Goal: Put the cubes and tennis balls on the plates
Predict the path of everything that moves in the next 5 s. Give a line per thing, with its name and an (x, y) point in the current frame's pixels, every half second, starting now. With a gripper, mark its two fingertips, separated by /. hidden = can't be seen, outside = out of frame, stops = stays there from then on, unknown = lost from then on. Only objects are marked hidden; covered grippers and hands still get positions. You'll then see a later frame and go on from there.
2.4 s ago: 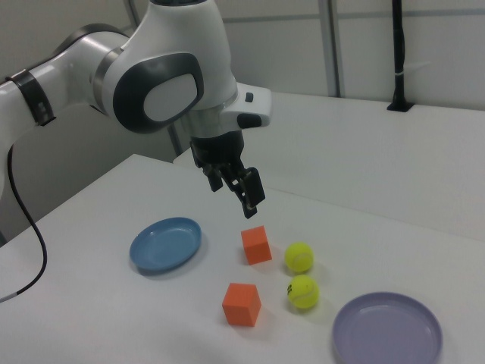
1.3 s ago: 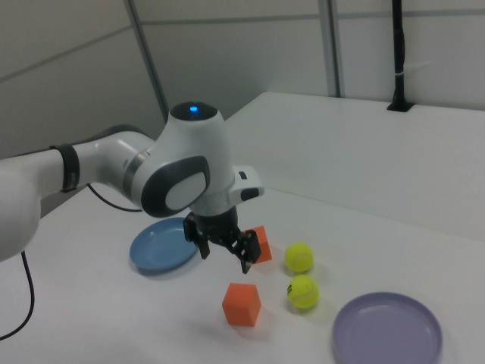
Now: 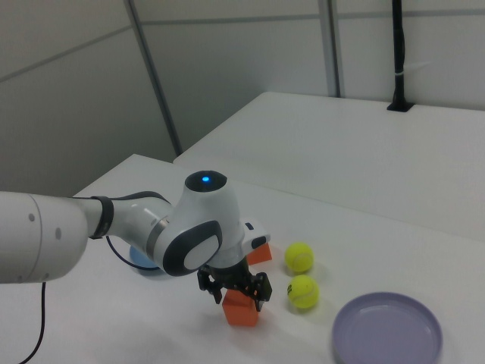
orange cube: (242, 305) (237, 294) (210, 262) (170, 223) (166, 229) (163, 235) (162, 239) (164, 242) stops
gripper: (259, 309)/(221, 302) (257, 310)/(231, 305) (219, 247)/(197, 241) (180, 228)/(160, 223) (173, 240)/(155, 236) (172, 241)/(155, 237) (176, 234)/(150, 229) (201, 219)/(178, 209) (246, 220)/(219, 214) (267, 225)/(233, 225) (262, 235)/(227, 234)

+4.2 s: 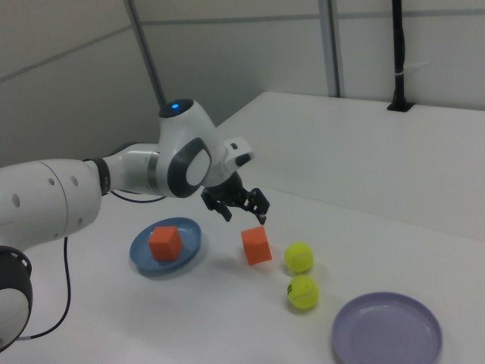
orange cube: (256, 245) (256, 245) (256, 245) (256, 245) (257, 246) (231, 237) (190, 225) (158, 216) (158, 224) (158, 230) (159, 230)
gripper: (263, 222)/(232, 219) (263, 230)/(229, 230) (264, 237)/(230, 237) (273, 239)/(239, 242) (278, 251)/(245, 255) (266, 241)/(243, 243) (201, 211)/(179, 209) (166, 225)/(147, 224) (169, 231)/(151, 229) (171, 229)/(143, 227) (179, 195)/(147, 192)

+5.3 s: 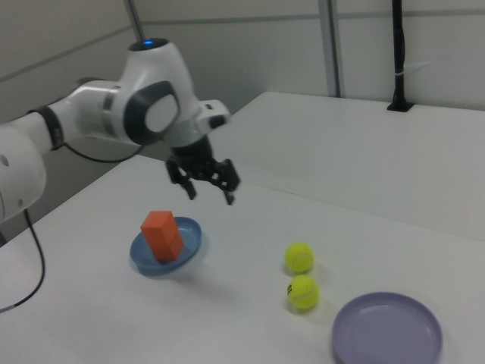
yellow tennis ball with black logo: (303, 292) (303, 292) (303, 292) (303, 292) (303, 292) (301, 290) (314, 294) (348, 306) (370, 318) (374, 317) (376, 315)
gripper: (230, 202)/(195, 198) (280, 247)/(241, 237) (304, 282)/(265, 271) (322, 296)/(284, 285) (322, 300)/(285, 289) (319, 303)/(284, 294) (320, 291)/(294, 283) (368, 314)/(339, 300) (391, 333)/(363, 317) (398, 324)/(362, 304) (375, 267)/(336, 250)

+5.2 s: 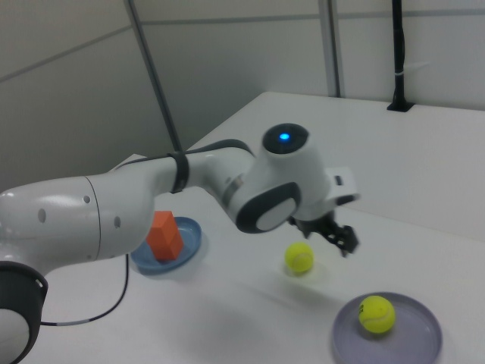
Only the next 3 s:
yellow tennis ball: (299, 258) (299, 258) (297, 257) (293, 256) (316, 283) (338, 311) (361, 338)
gripper: (345, 254)/(310, 237) (307, 253)/(276, 237) (313, 262)/(281, 247) (306, 263)/(281, 252) (314, 251)/(290, 241) (350, 308)/(323, 291) (376, 352)/(347, 333)

